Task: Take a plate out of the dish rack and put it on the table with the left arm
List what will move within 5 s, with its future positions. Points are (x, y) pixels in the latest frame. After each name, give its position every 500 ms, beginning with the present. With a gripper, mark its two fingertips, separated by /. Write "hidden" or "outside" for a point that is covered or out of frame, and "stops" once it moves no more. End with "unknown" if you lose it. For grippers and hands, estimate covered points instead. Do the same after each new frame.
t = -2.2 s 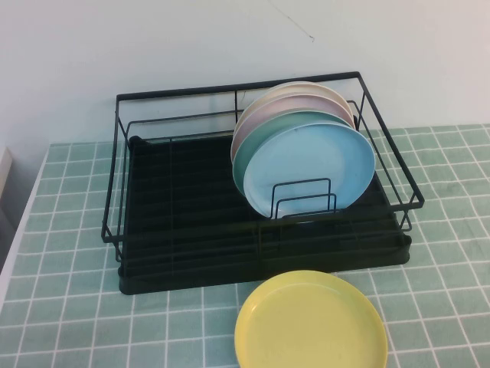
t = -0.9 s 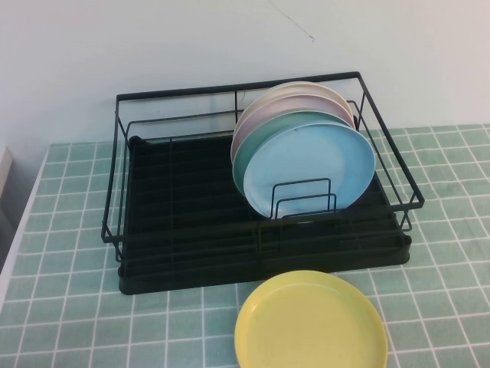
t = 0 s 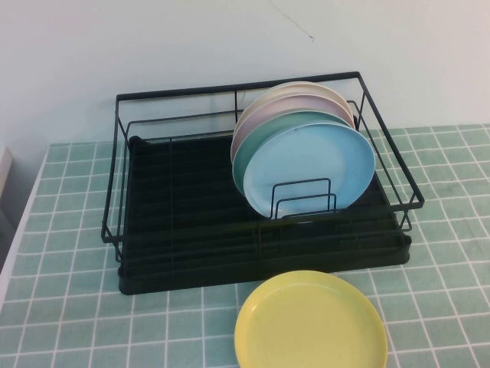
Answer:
robot's left gripper: outside outside outside (87, 178)/(87, 178) (217, 140)/(217, 140) (273, 130)/(277, 133) (274, 129)/(297, 152) (274, 119)/(299, 140) (274, 110)/(300, 130) (283, 128)/(305, 154) (282, 149)/(303, 172)

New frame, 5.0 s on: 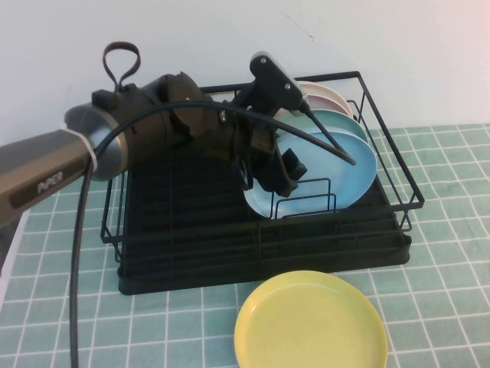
light blue plate: (310, 176) (315, 154) (347, 153) (325, 257) (314, 295) (319, 309) (318, 317) (314, 324) (312, 329) stops
robot's left gripper: (282, 149)/(303, 172) (287, 130)/(293, 136) (293, 134)/(300, 140) (272, 248)/(279, 249) (260, 293)/(267, 292) (278, 316)/(284, 314) (267, 318)/(293, 315) (183, 278)/(212, 286) (96, 234)/(96, 235) (50, 266)/(50, 266) (48, 270)/(48, 270)

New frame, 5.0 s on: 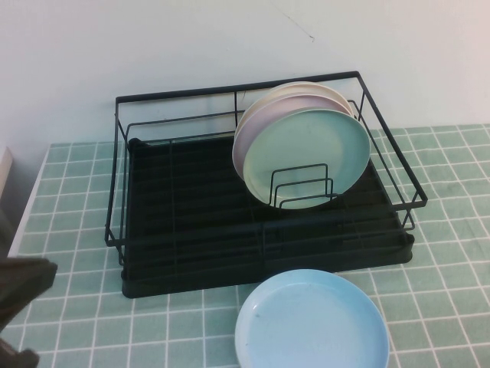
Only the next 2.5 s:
robot's left gripper: (48, 270)/(48, 270) (14, 289)/(14, 289) outside outside outside outside

